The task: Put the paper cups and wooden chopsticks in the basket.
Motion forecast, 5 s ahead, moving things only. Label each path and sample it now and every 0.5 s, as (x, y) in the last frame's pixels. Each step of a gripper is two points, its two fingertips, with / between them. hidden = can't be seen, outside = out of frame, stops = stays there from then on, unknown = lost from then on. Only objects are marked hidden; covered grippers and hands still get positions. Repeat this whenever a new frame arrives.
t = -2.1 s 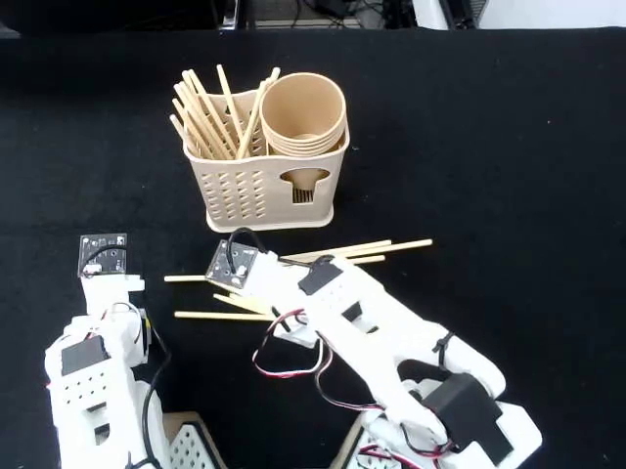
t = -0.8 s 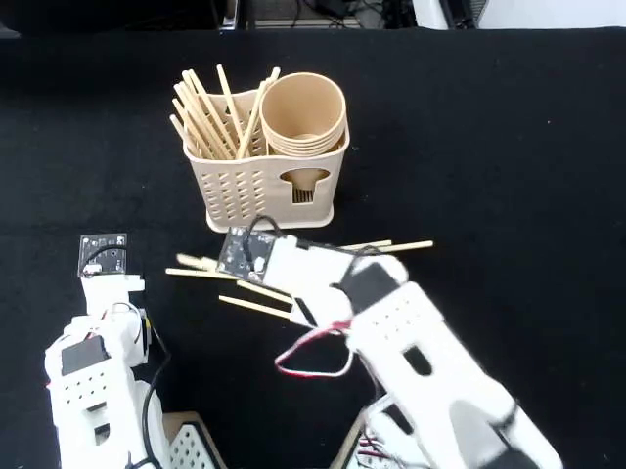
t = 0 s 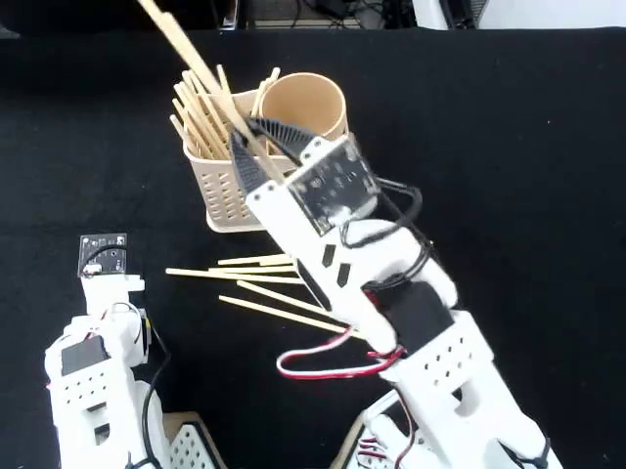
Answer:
wooden chopstick: (203, 79) (194, 58) (185, 70) (201, 115) (213, 152) stops
wooden chopstick: (224, 103) (206, 77) (197, 89) (204, 126) (210, 156) stops
wooden chopstick: (254, 278) (254, 278) (254, 278) (254, 278) (254, 278) (254, 278) (254, 278) (254, 278) (254, 280) (254, 286) (253, 290)
wooden chopstick: (325, 311) (325, 311) (325, 311) (325, 311) (325, 311) (325, 311) (324, 312) (322, 314) (324, 310) (331, 302) (336, 296)
right gripper: (233, 128)/(245, 119) (202, 81)/(212, 72) (189, 92)/(200, 84) (192, 91)/(208, 77) (208, 117)/(230, 95) (269, 242)/(295, 212) (289, 307)/(305, 273) (290, 307)/(304, 275) (289, 304)/(301, 274) (290, 301)/(302, 274) (293, 301)/(304, 275)

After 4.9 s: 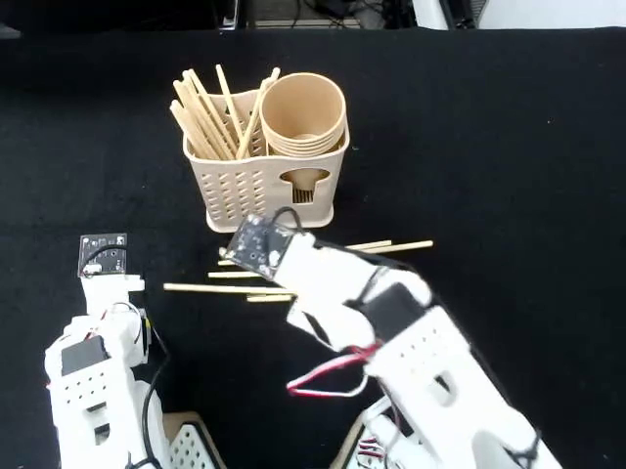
wooden chopstick: (297, 271) (297, 271) (297, 272) (297, 273) (298, 277) (300, 283) (301, 288) (304, 302) (308, 317) (307, 323) (304, 321)
wooden chopstick: (253, 290) (253, 290) (252, 286) (252, 281) (254, 278) (257, 277) (261, 277) (263, 289) (264, 304) (264, 310) (263, 311)
wooden chopstick: (336, 296) (336, 296) (337, 292) (338, 286) (339, 288) (341, 294) (342, 300) (348, 311) (356, 323) (356, 328) (350, 328)
wooden chopstick: (316, 320) (316, 320) (316, 320) (316, 320) (316, 320) (316, 320) (316, 320) (316, 320) (316, 321) (318, 326) (321, 334)
right gripper: (291, 298)/(302, 274) (300, 312)/(310, 283) (307, 306)/(315, 280) (313, 295)/(318, 276) (318, 293)/(321, 278) (321, 297)/(324, 285) (324, 301)/(327, 292) (317, 311)/(320, 301) (307, 323)/(311, 311) (302, 327)/(306, 315) (299, 325)/(303, 316)

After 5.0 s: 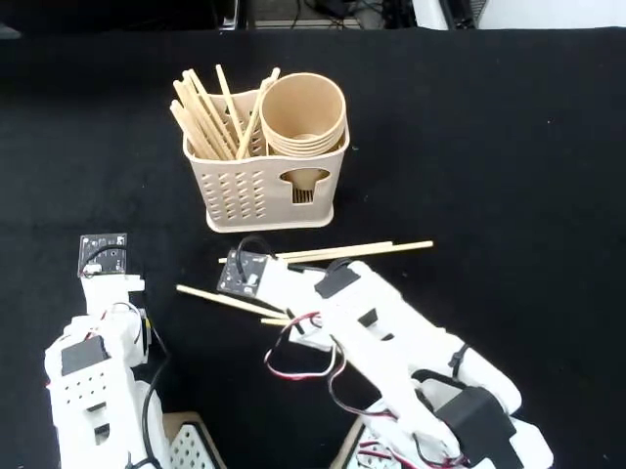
wooden chopstick: (304, 321) (302, 290) (284, 281) (265, 272) (246, 249) (223, 169) (201, 89) (203, 54) (195, 67) (200, 101) (214, 149)
wooden chopstick: (263, 311) (261, 279) (241, 266) (221, 252) (210, 248) (240, 279) (269, 311) stops
wooden chopstick: (350, 328) (343, 303) (323, 297) (303, 291) (280, 271) (249, 194) (217, 116) (211, 78) (205, 89) (207, 114) (216, 146)
wooden chopstick: (321, 334) (346, 317) (350, 331) (353, 344) (356, 356) stops
right gripper: (299, 325)/(303, 316) (298, 294)/(301, 286) (281, 285)/(284, 277) (263, 276)/(267, 268) (244, 254)/(250, 246) (224, 182)/(233, 173) (203, 109)/(216, 100) (194, 56)/(207, 50) (189, 72)/(201, 66) (200, 102)/(213, 92) (212, 111)/(233, 96)

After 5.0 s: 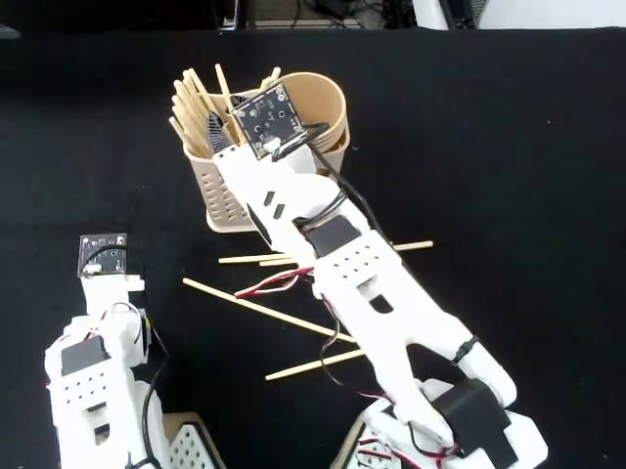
wooden chopstick: (269, 311) (269, 311) (269, 311) (269, 311) (267, 307) (288, 304) (338, 309) (359, 309) (364, 303) stops
right gripper: (212, 111)/(233, 96) (254, 195)/(279, 174) (296, 294)/(310, 268) (317, 335)/(326, 311) (321, 329)/(326, 313) (350, 323)/(352, 315) (401, 325)/(403, 317) (418, 326)/(421, 313) (410, 330)/(414, 306) (365, 355)/(366, 328) (345, 369)/(344, 342)

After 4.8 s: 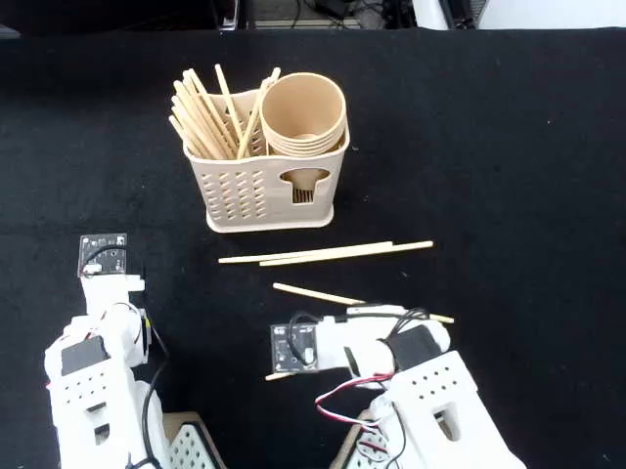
wooden chopstick: (364, 303) (364, 303) (364, 303) (364, 303) (364, 303) (364, 303) (364, 301) (367, 290) (373, 280) (372, 285) (372, 289)
wooden chopstick: (356, 356) (356, 356) (356, 355) (355, 354) (355, 356) (353, 346) (350, 315) (355, 311) stops
right gripper: (352, 368)/(350, 342) (334, 369)/(334, 343) (315, 371)/(313, 345) (309, 373)/(306, 347) (309, 371)/(305, 345) (306, 351)/(305, 325) (306, 316)/(308, 289) (312, 309)/(317, 279) (325, 297)/(330, 266) (338, 296)/(343, 265) (351, 294)/(356, 264)

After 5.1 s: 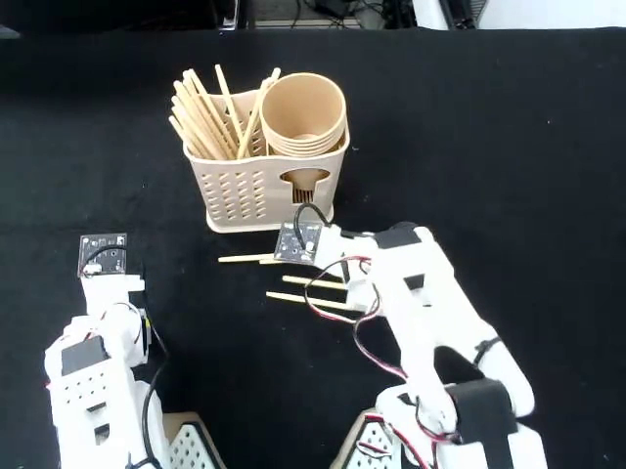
wooden chopstick: (372, 290) (372, 291) (372, 292) (370, 296) (364, 291) (337, 243) (284, 174) (230, 106) (200, 83) (210, 143) (212, 150)
wooden chopstick: (355, 308) (355, 308) (355, 306) (355, 302) (350, 290) (324, 239) (274, 166) (223, 92) (195, 69) (210, 137) (214, 147)
right gripper: (354, 294)/(359, 264) (342, 303)/(347, 273) (331, 307)/(336, 281) (330, 300)/(333, 286) (329, 290)/(331, 281) (306, 239)/(311, 231) (258, 163)/(267, 155) (210, 87)/(223, 80) (182, 59)/(199, 51) (202, 113)/(227, 96) (238, 161)/(265, 138)

